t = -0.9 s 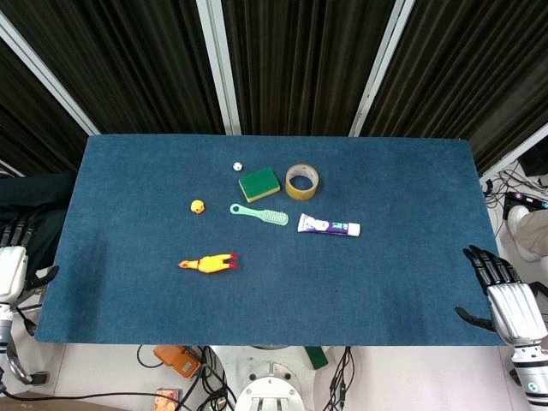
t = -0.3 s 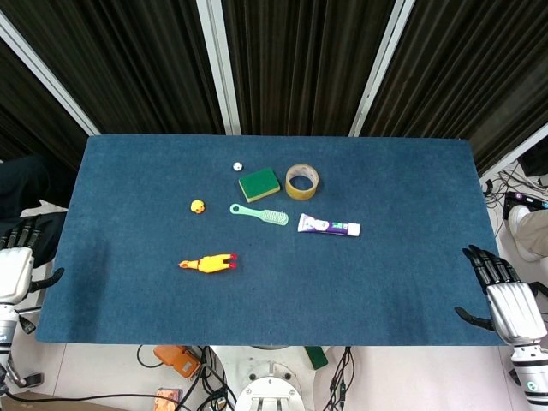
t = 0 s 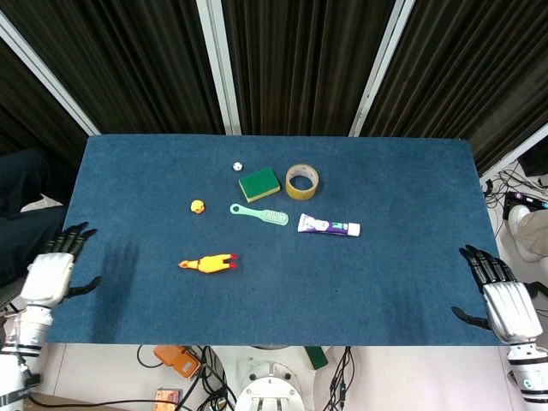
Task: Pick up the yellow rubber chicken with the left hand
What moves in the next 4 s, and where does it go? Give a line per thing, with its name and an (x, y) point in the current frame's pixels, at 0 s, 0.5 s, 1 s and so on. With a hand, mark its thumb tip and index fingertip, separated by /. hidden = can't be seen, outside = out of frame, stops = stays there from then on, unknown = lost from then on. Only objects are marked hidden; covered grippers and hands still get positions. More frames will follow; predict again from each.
yellow rubber chicken: (210, 264) (210, 264) (210, 264) (210, 264) (214, 262) (209, 259) (204, 263) (181, 234) (167, 217)
left robot hand: (100, 277)/(96, 230) (176, 279)/(184, 234) (195, 282)/(205, 243) (202, 283)/(211, 250) (218, 280)/(225, 253) (214, 271)/(215, 251) (208, 269)/(206, 258) (186, 240)/(185, 230) (173, 223)/(172, 214)

